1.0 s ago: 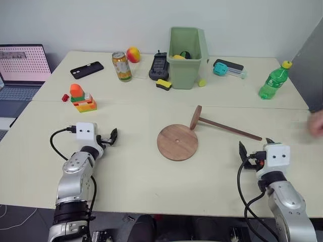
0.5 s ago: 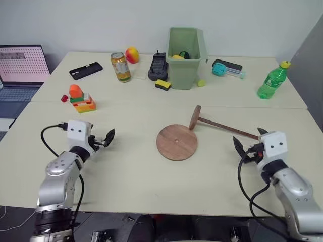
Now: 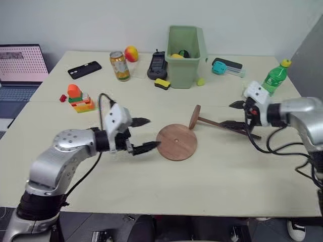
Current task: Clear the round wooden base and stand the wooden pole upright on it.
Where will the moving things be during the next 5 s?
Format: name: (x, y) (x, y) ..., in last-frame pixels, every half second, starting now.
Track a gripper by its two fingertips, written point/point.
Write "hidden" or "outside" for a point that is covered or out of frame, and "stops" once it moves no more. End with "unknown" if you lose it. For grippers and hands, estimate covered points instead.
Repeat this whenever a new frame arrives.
wooden pole with round disc top: (219, 125) (219, 125) (219, 125) (218, 123) (214, 115) (173, 85) (169, 85) (205, 107) (236, 132) stops
left gripper: (161, 142)/(151, 121) (177, 145)/(168, 120) (185, 150)/(175, 123) (184, 149)/(175, 122) (174, 146)/(164, 122) (161, 160)/(145, 140) (159, 164)/(140, 143) (173, 158)/(159, 134) (184, 154)/(173, 127) (186, 149)/(175, 122) (187, 148)/(176, 121)
right gripper: (218, 125)/(229, 106) (210, 133)/(215, 117) (208, 127)/(210, 121) (205, 120)/(206, 117) (202, 113)/(203, 109) (166, 86)/(168, 82) (163, 86)/(165, 82) (194, 108)/(195, 104) (220, 131)/(221, 127) (224, 137)/(223, 124) (217, 141)/(218, 127)

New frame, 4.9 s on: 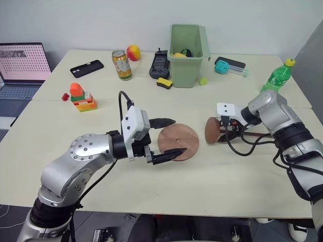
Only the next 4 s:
wooden pole with round disc top: (236, 133) (235, 132) (203, 78) (182, 75) (181, 84) (182, 90) (182, 91) (179, 96) (179, 100)
left gripper: (187, 148)/(176, 122) (187, 148)/(175, 121) (173, 139)/(157, 118) (153, 164)/(133, 149) (157, 165)/(138, 147) (159, 165)/(140, 145) (158, 164)/(139, 144) (155, 164)/(136, 145) (154, 163)/(136, 144)
right gripper: (217, 142)/(218, 126) (219, 137)/(219, 131) (191, 82)/(193, 78) (168, 75)/(173, 71) (168, 85)/(172, 80) (169, 91)/(173, 87) (169, 92)/(174, 88) (165, 98)/(170, 94) (166, 101)/(171, 97)

